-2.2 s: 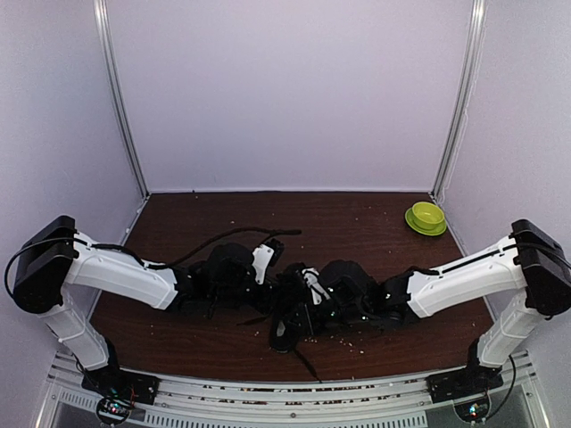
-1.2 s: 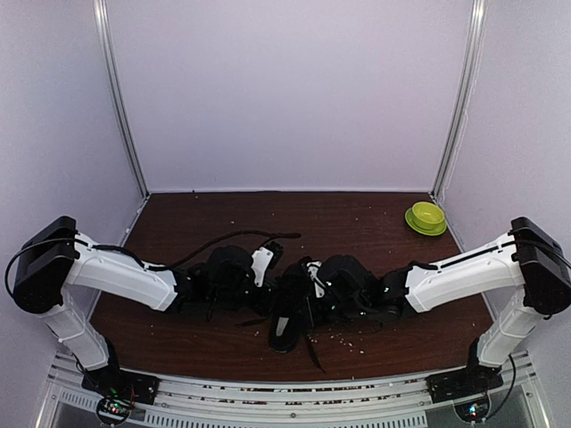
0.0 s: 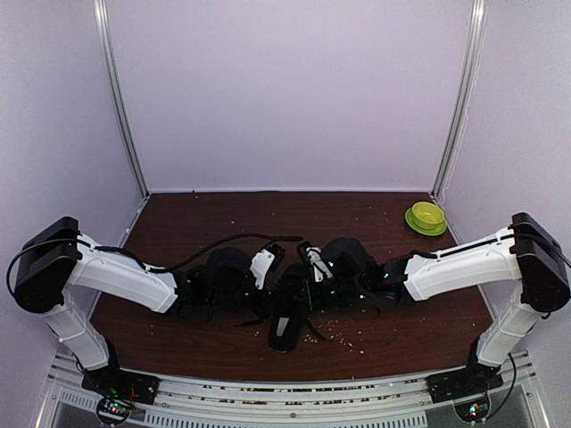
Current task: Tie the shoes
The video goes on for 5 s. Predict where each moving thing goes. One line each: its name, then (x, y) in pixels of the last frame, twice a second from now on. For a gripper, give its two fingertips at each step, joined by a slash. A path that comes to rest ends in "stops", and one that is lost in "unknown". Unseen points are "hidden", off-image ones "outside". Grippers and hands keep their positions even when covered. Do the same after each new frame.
robot's left gripper: (287, 293)/(287, 293) (284, 301)/(284, 301) (284, 309)/(287, 312) (262, 317)/(272, 328) (243, 277)/(259, 286) (269, 290)/(277, 294) (279, 286)/(279, 286) (292, 318)/(292, 318) (283, 324)/(290, 335) (263, 297)/(277, 308) (269, 301)/(281, 308)

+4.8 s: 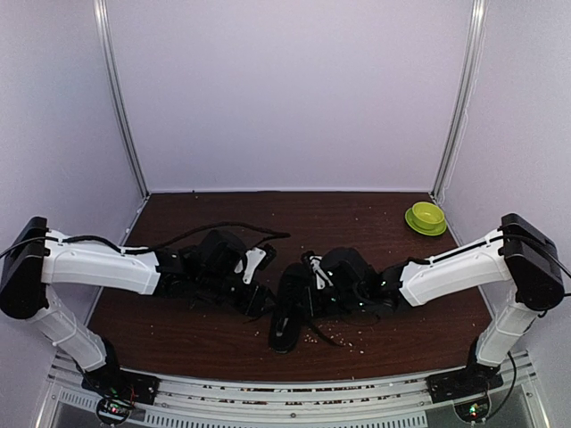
robot's left gripper: (265, 297)/(278, 304) (277, 306)/(280, 308) (279, 303)/(279, 303) (277, 303)/(277, 303) (276, 301)/(276, 301) (275, 307)/(275, 307) (278, 307)/(278, 307) (276, 316)/(277, 317) (264, 289)/(271, 291) (271, 299)/(277, 301) (275, 300)/(281, 301)
robot's right gripper: (294, 305)/(294, 305) (294, 306)/(294, 306) (291, 298)/(291, 298) (284, 300)/(284, 300) (283, 308)/(283, 308) stops

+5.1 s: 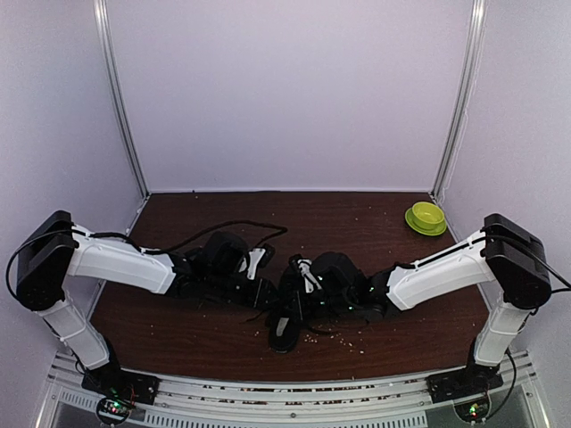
robot's left gripper: (276, 299)/(283, 300) (278, 300)/(284, 301) (281, 303)/(283, 303) (279, 302)/(279, 302) (282, 299)/(282, 299) (283, 299)/(283, 299) (282, 302)/(282, 302) (284, 301)/(284, 301) (282, 299)/(282, 299) (278, 297)/(278, 297) (268, 292)/(268, 292)
robot's right gripper: (283, 307)/(283, 307) (283, 308)/(283, 308) (283, 308)/(283, 308) (288, 301)/(294, 300) (279, 306)/(297, 299) (266, 321)/(289, 305) (263, 320)/(285, 303) (269, 317)/(284, 303) (288, 310)/(288, 310) (297, 304)/(297, 304) (304, 304)/(304, 304)

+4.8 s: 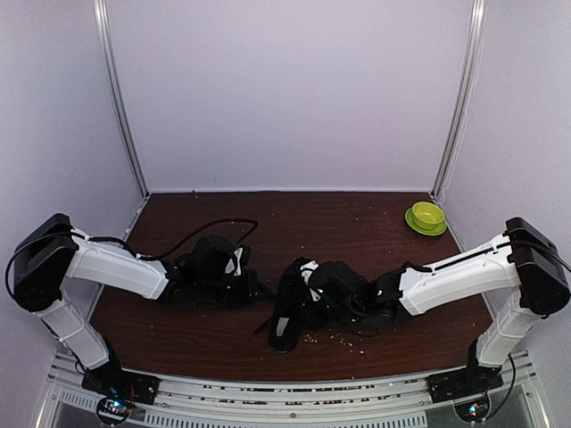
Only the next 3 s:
robot's left gripper: (270, 294)/(270, 294) (261, 288)/(261, 288) (252, 286)/(252, 286) (248, 288)/(248, 288) (233, 278)/(252, 272) (155, 236)/(178, 226) (91, 251)/(119, 239)
robot's right gripper: (302, 305)/(302, 305) (308, 305)/(308, 305) (316, 309)/(316, 309) (319, 312)/(319, 312) (312, 311)/(335, 302) (365, 248)/(394, 249) (440, 235)/(468, 244)

